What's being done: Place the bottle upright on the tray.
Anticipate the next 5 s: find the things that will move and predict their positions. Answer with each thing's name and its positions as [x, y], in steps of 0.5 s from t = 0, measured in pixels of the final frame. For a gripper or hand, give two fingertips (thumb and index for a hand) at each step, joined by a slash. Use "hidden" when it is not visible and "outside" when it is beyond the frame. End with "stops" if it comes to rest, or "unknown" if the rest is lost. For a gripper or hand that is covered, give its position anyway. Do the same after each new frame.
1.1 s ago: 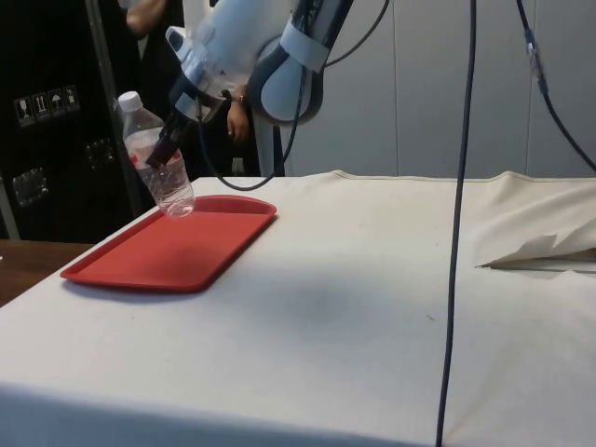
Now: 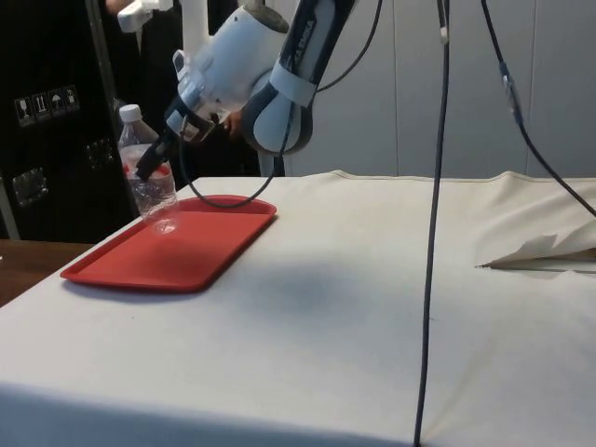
clear plastic water bottle: [149, 171] [145, 173] [148, 177] [152, 179] stops
robot gripper: [141, 177]/[150, 168] [135, 178]/[146, 169] [138, 180]/[149, 170] [142, 182]/[153, 172] [143, 183]/[155, 174] [143, 184]/[155, 175] [140, 186]/[156, 174] [137, 187]/[158, 172] [132, 174]/[155, 159] [126, 151]/[149, 138] [119, 128]/[142, 118]
human hand on the left: outside outside outside [78, 5]/[71, 11] [78, 15]/[68, 21] [79, 17]/[68, 24] stops

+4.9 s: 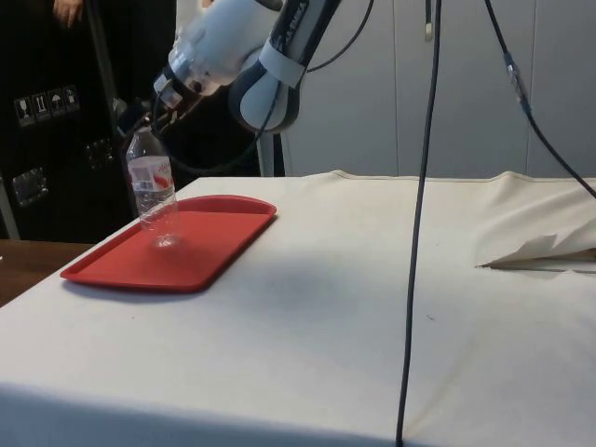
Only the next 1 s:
robot gripper: [121, 132]/[144, 121] [111, 111]/[136, 102] [103, 88]/[129, 79]

